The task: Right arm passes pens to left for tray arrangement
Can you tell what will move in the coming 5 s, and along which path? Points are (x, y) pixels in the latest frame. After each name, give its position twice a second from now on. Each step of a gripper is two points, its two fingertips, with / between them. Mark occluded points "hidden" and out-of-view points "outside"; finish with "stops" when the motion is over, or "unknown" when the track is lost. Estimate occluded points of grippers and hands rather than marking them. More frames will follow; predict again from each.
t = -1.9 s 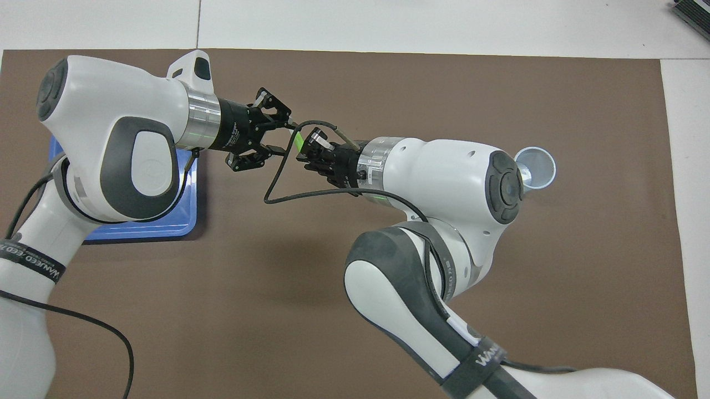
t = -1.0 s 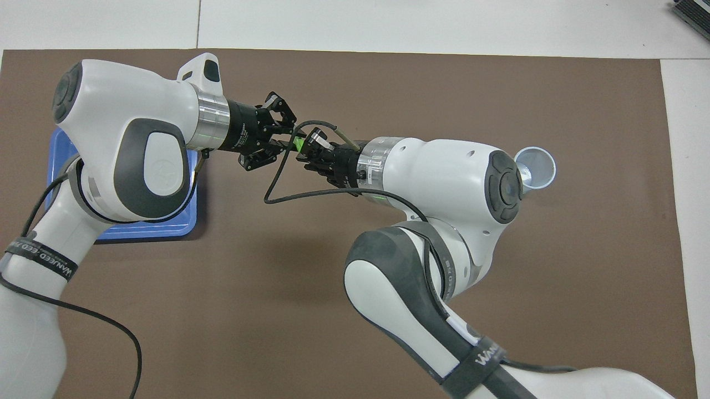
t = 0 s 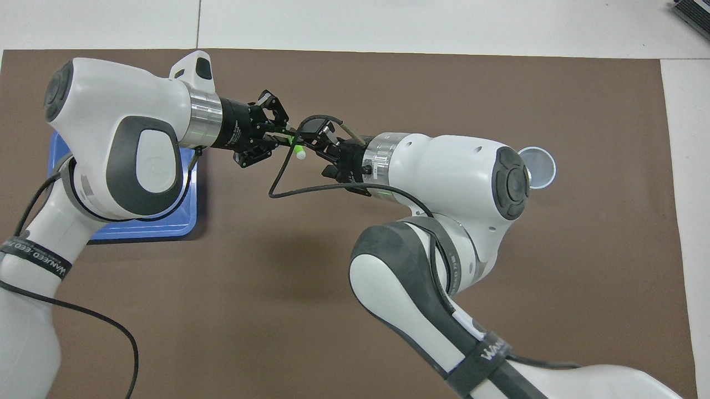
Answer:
green pen: (296, 145) (262, 146) (213, 153) (147, 154) (158, 158) (153, 163) (156, 167) (160, 172) (162, 174) stops
robot's left gripper: (293, 131)/(290, 139) (268, 136)/(263, 141) (212, 137)/(206, 140) (154, 142)/(147, 143) (164, 151)/(157, 151) (158, 156)/(152, 155) (160, 164)/(153, 164) (164, 165)/(158, 165) (165, 166)/(159, 167) (174, 172)/(153, 173) (176, 169)/(139, 170)
robot's right gripper: (323, 168)/(298, 140) (395, 161)/(360, 128) (491, 172)/(449, 149) (569, 186)/(517, 180) (625, 192)/(570, 193) stops

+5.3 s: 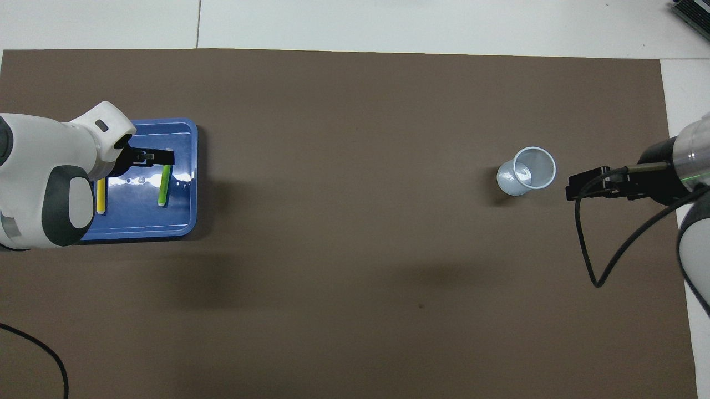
robot's left gripper: (169, 158)/(129, 158) (157, 152)/(114, 153) (141, 148)/(95, 149) (135, 147)/(88, 147) (132, 154)/(85, 155) (117, 168)/(67, 169) (92, 183)/(37, 181) (74, 190)/(16, 186) (63, 207)/(4, 202) (66, 197)/(8, 190) (68, 193)/(8, 190)

